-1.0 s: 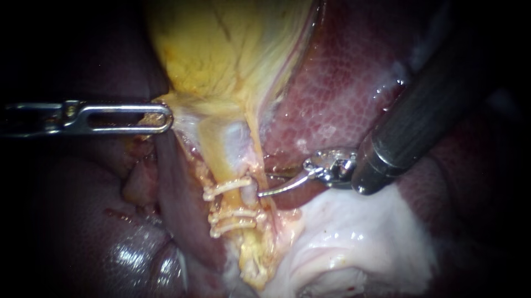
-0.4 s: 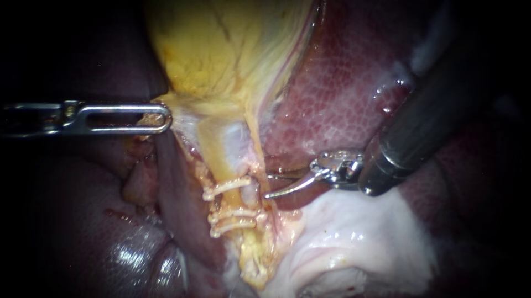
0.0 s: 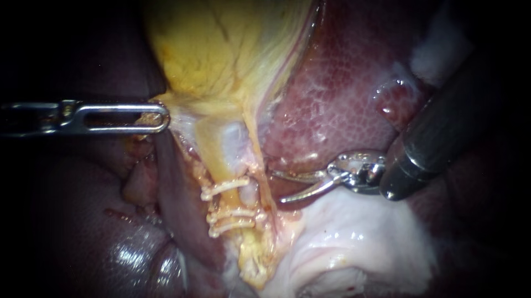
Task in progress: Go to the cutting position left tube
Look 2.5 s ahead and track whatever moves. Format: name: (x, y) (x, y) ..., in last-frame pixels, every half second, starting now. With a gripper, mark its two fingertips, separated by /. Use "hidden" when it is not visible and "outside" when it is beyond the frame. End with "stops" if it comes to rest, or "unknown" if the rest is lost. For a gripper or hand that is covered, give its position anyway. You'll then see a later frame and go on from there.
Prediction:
right gripper: (280, 201)/(270, 173) (256, 226)/(248, 197) (247, 219)/(241, 192) (232, 224)/(228, 197) (218, 229)/(215, 203) (206, 233)/(205, 207)

